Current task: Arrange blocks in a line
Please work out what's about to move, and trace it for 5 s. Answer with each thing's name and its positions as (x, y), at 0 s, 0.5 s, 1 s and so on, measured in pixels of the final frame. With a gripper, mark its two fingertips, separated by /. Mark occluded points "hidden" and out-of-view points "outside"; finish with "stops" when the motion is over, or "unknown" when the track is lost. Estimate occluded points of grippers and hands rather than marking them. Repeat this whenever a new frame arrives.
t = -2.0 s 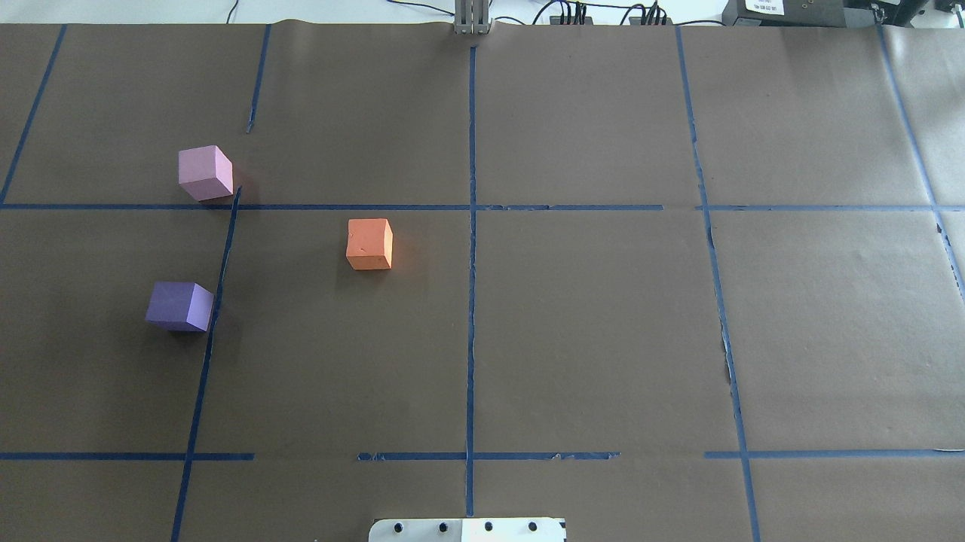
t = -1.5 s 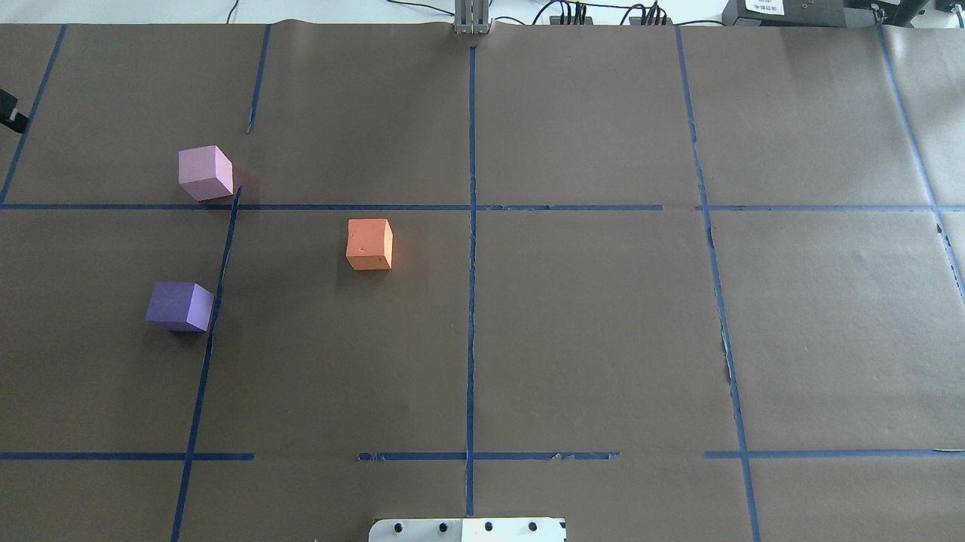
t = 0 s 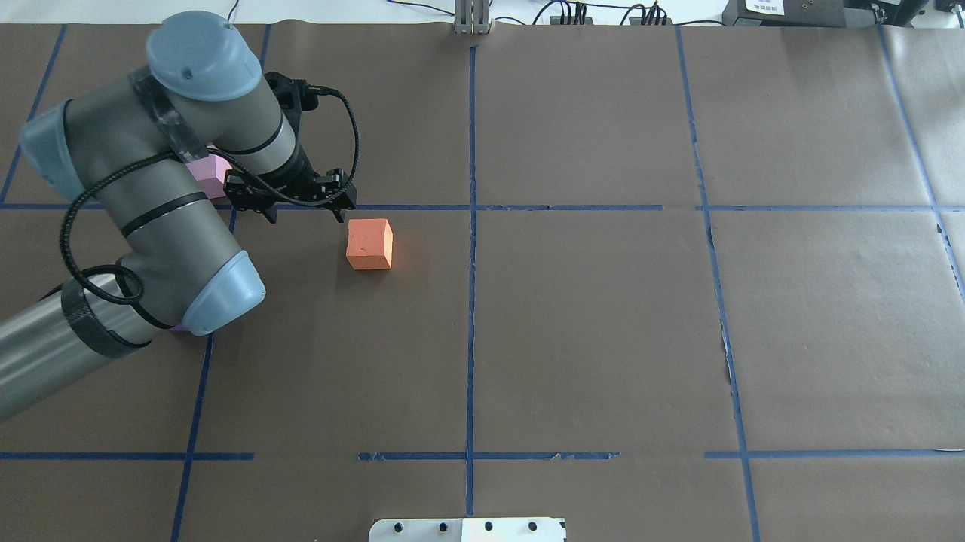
orange block: (369, 244) (369, 244) (369, 244) (369, 244) (369, 244) (356, 239) (324, 228) (292, 217) (245, 217) (212, 226) (201, 230)
robot's left gripper: (276, 218)/(338, 219) (322, 235)/(381, 230) (339, 250)/(395, 244) (343, 249)/(398, 243) (345, 247)/(399, 243) (350, 252)/(397, 248) (347, 227)/(382, 224) (294, 221)/(331, 217) (222, 218)/(255, 218) (196, 230)/(228, 231) (185, 236)/(216, 237)

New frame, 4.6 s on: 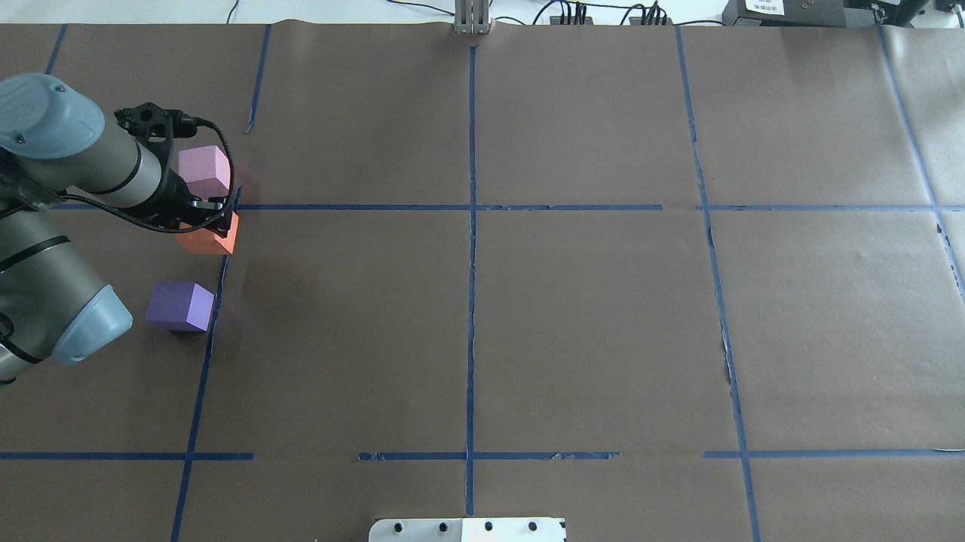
robot's left gripper: (193, 233)/(224, 234) (184, 235)/(215, 236) (183, 232)/(213, 233) (163, 225)/(214, 229) (148, 199)/(203, 203) (94, 129)/(155, 137) outside/(25, 97) outside outside outside outside

